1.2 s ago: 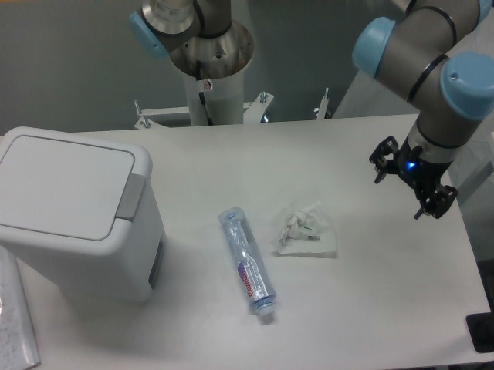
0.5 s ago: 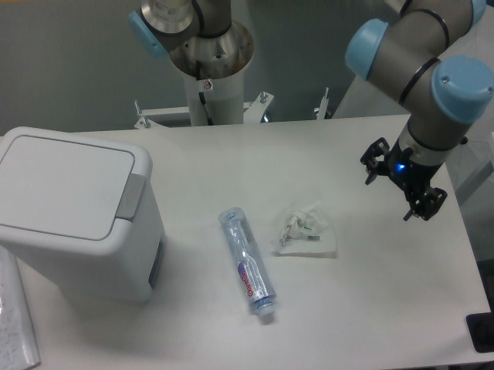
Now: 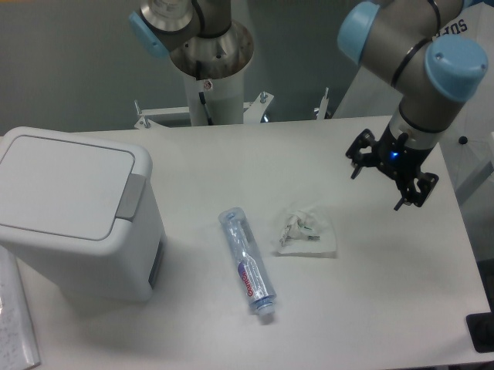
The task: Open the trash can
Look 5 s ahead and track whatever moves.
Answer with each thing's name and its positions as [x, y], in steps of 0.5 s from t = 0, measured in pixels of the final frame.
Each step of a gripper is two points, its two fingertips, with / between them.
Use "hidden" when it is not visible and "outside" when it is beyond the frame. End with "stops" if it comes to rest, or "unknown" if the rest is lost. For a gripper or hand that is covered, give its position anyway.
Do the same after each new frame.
white trash can lid: [63, 187] [63, 187] [63, 187] [63, 187] [63, 187] [63, 187] [40, 170] [5, 150] [0, 156] stops
gripper: [398, 202]/[359, 173] [363, 225]/[312, 208] [310, 228]/[256, 210] [221, 229]/[167, 203] [192, 220]/[140, 192] [190, 228]/[139, 200] [186, 230]/[135, 202] [186, 231]/[135, 203] [227, 232]/[173, 207] [321, 245]/[266, 227] [366, 244]/[314, 229]

